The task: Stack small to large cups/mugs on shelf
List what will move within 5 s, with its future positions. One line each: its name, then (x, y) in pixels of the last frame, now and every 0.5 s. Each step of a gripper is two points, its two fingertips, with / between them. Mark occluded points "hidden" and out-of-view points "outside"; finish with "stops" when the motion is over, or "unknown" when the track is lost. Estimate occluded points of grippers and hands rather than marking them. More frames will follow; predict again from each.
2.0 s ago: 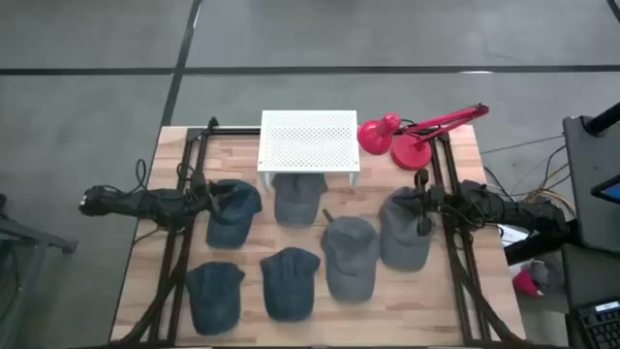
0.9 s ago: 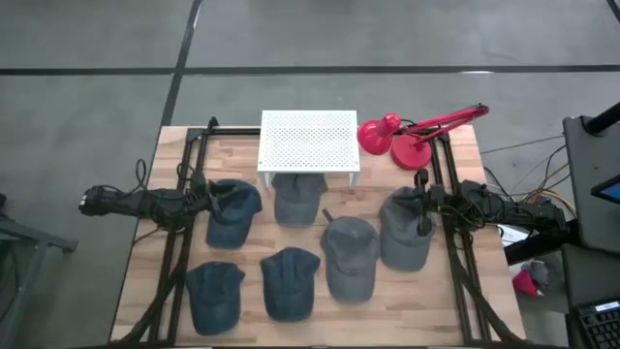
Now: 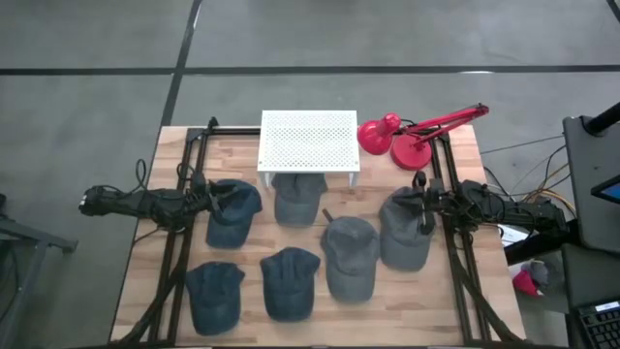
robot's right gripper: (393, 200)/(392, 199) (402, 191)/(402, 190) (403, 190)/(403, 188) (404, 192)/(404, 191) (409, 201)/(412, 198) (415, 210)/(424, 205) (411, 216)/(427, 211) (413, 222)/(432, 217) (397, 226)/(415, 225) (399, 229)/(413, 228) (408, 224)/(411, 224)

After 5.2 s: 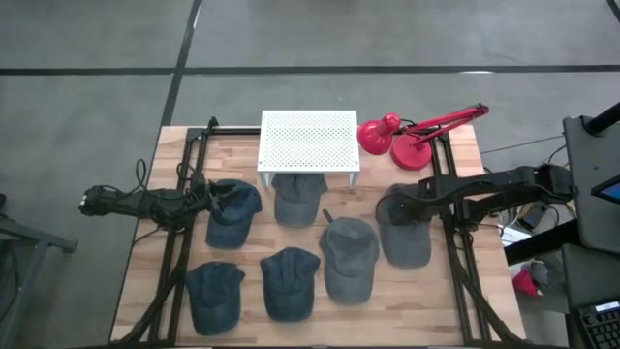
gray baseball cap: (404, 225) (394, 209) (375, 185) (346, 157) (334, 137) (336, 131) (336, 131) (342, 134) stops
robot's right gripper: (410, 222)/(410, 222) (409, 206)/(409, 206) (383, 179)/(383, 179) (355, 150)/(356, 150) (346, 128)/(346, 128) (343, 123)/(343, 123) (347, 124)/(348, 124) (352, 131)/(352, 131) (353, 126)/(354, 127) stops

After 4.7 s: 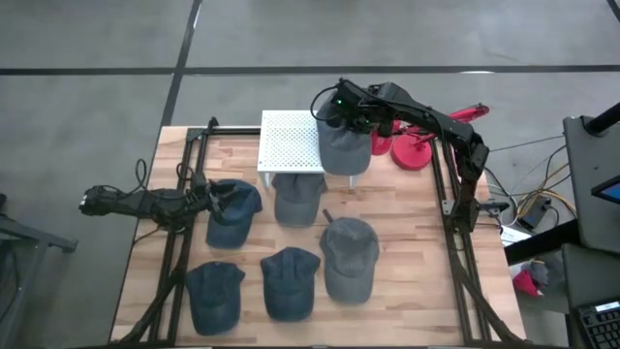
robot's right gripper: (352, 128)/(352, 128) (348, 124)/(353, 125) (346, 124)/(355, 126) (347, 125)/(355, 126) (354, 129)/(359, 129) (352, 152)/(355, 151) (348, 195)/(351, 193) (365, 232)/(370, 229) (376, 251)/(384, 244) (369, 261)/(378, 253) (363, 267)/(374, 260)

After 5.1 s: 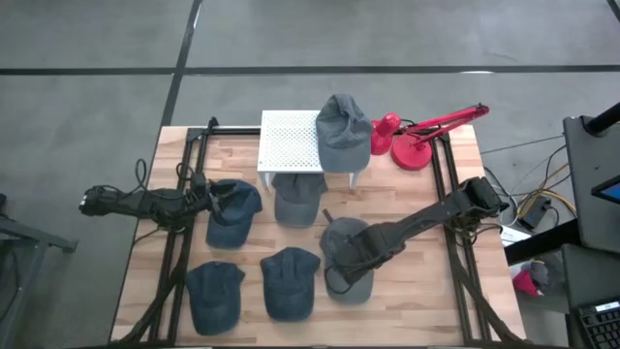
gray baseball cap with strap: (349, 260) (349, 260) (349, 260) (353, 255) (356, 255) (357, 258) (363, 219) (355, 149) (343, 118) (337, 117) (342, 122)
robot's right gripper: (363, 268)/(374, 261) (361, 261)/(373, 257) (362, 259)/(374, 257) (364, 255)/(375, 254) (373, 254)/(373, 254) (371, 251)/(371, 251) (377, 206)/(377, 206) (384, 140)/(384, 140) (360, 106)/(360, 106) (358, 107)/(358, 107) (362, 116)/(362, 116)

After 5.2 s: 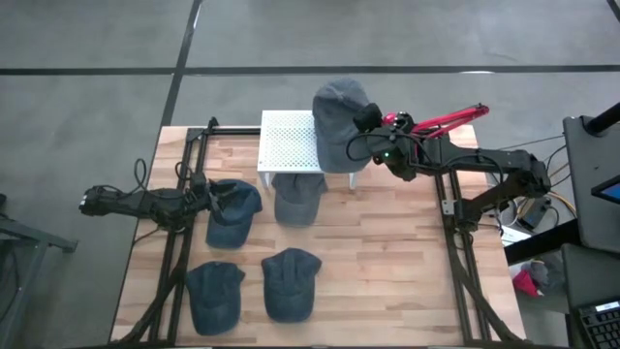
gray baseball cap with strap: (344, 123) (339, 123) (338, 124) (338, 127) (336, 131) stops
robot's right gripper: (362, 116)/(362, 116) (359, 116)/(359, 116) (355, 117)/(355, 117) (355, 118)/(355, 118) (353, 123)/(353, 123) (354, 123)/(354, 123) (354, 121)/(359, 124) (367, 120)/(375, 124) (356, 138)/(363, 138) (344, 167)/(350, 165) (327, 203)/(332, 199)

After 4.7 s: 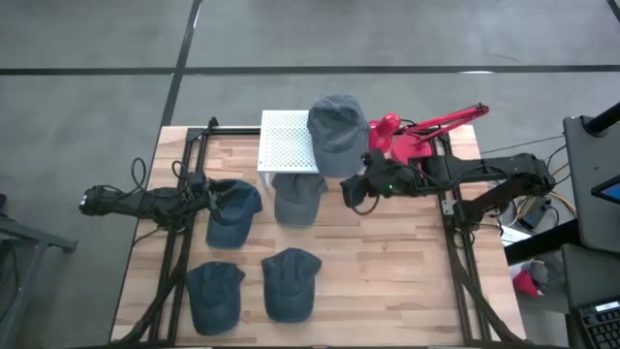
small gray baseball cap: (298, 193) (298, 193) (298, 193) (298, 193) (298, 193) (295, 194) (306, 202) (326, 211) (331, 213) (336, 217) (343, 223)
robot's right gripper: (341, 184)/(346, 181) (314, 213)/(322, 209) (301, 219)/(315, 216) (292, 210)/(306, 211) (292, 201)/(306, 203) (294, 205)/(308, 207) (302, 224)/(315, 224) (329, 233)/(343, 232) (322, 218)/(336, 219) (330, 216)/(344, 216) (345, 228)/(359, 227)

